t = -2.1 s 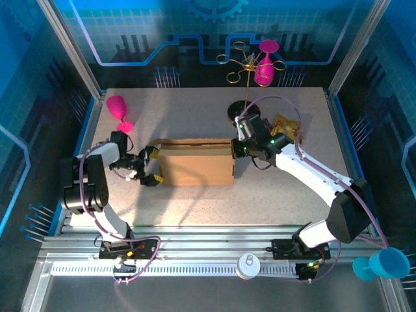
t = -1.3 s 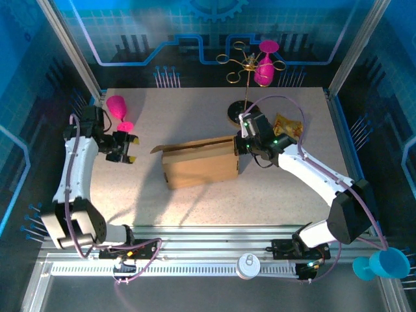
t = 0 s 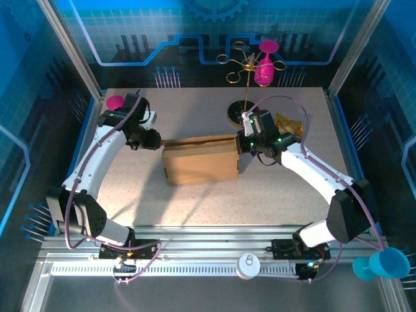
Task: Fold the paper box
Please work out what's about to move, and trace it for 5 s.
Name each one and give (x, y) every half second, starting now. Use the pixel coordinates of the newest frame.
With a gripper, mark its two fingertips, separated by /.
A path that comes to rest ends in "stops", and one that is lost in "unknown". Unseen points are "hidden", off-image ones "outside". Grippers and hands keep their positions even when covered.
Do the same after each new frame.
robot's left gripper: (147, 144)/(156, 145) (151, 142)/(159, 143) (156, 143)/(158, 143) (155, 144)/(161, 144) (160, 144)/(162, 144) (163, 146)/(164, 146) (165, 148)/(166, 148) (167, 147)/(167, 147) (167, 147)/(169, 146) (168, 147)/(168, 147) (169, 141)/(169, 141)

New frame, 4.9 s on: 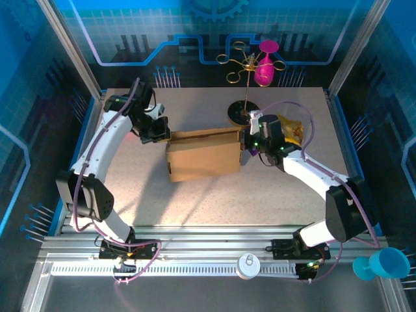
brown cardboard box: (205, 155) (207, 158) (210, 161) (214, 165) (217, 168) (219, 171) (221, 173) (222, 174) (222, 171) stops
robot's left gripper: (169, 139)/(169, 139) (169, 150)/(170, 150) (172, 157)/(173, 157) (177, 162)/(178, 162) (180, 164)/(180, 164) (181, 164)/(182, 164) (183, 165)/(183, 165) (184, 166)/(184, 166) (182, 169)/(183, 169) (183, 171)/(183, 171) (184, 175)/(184, 175)
robot's right gripper: (240, 134)/(240, 134) (240, 135)/(240, 135) (242, 138)/(242, 138) (248, 142)/(248, 142) (248, 147)/(253, 147) (250, 151)/(257, 152) (260, 157)/(268, 162) (243, 171)/(248, 182) (231, 163)/(233, 174) (229, 163)/(231, 173) (229, 163)/(230, 170)

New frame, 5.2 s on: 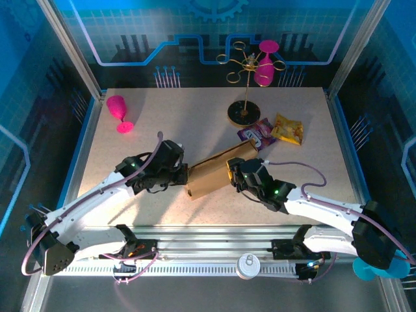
robot's left gripper: (185, 177)/(185, 177) (187, 181)/(187, 181) (187, 179)/(187, 179) (187, 179)/(187, 179) (187, 179)/(187, 179) (183, 185)/(193, 186) (186, 192)/(199, 189) (187, 185)/(196, 176) (186, 178)/(191, 172) (190, 178)/(191, 176) (189, 179)/(192, 177)
robot's right gripper: (229, 163)/(230, 169) (229, 162)/(230, 170) (241, 164)/(243, 177) (245, 149)/(248, 166) (246, 149)/(248, 165) (246, 151)/(248, 162) (245, 152)/(247, 161) (246, 153)/(247, 161) (246, 153)/(247, 161) (247, 153)/(249, 162) (266, 147)/(269, 158)

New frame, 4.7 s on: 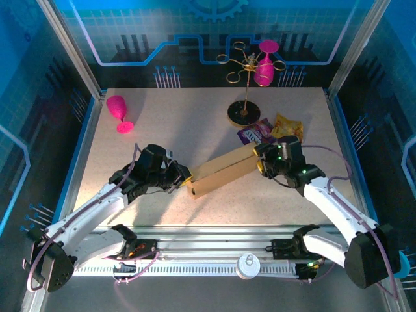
brown cardboard box: (224, 170) (224, 170) (223, 173) (219, 176) (215, 177) (215, 177) (214, 176) (213, 175) (212, 169) (211, 165) (211, 165)
robot's left gripper: (190, 178)/(191, 177) (189, 180)/(192, 177) (195, 187)/(198, 185) (185, 205)/(193, 204) (175, 190)/(184, 183) (181, 197)/(188, 191) (184, 195)/(186, 193) (181, 189)/(182, 189) (173, 167)/(178, 166) (130, 152)/(151, 137) (117, 174)/(139, 164)
robot's right gripper: (255, 150)/(258, 162) (263, 148)/(266, 159) (265, 151)/(268, 160) (267, 174)/(271, 183) (252, 156)/(261, 162) (239, 161)/(249, 163) (238, 162)/(245, 163) (237, 161)/(242, 163) (235, 158)/(244, 162) (277, 139)/(301, 146) (269, 159)/(292, 155)

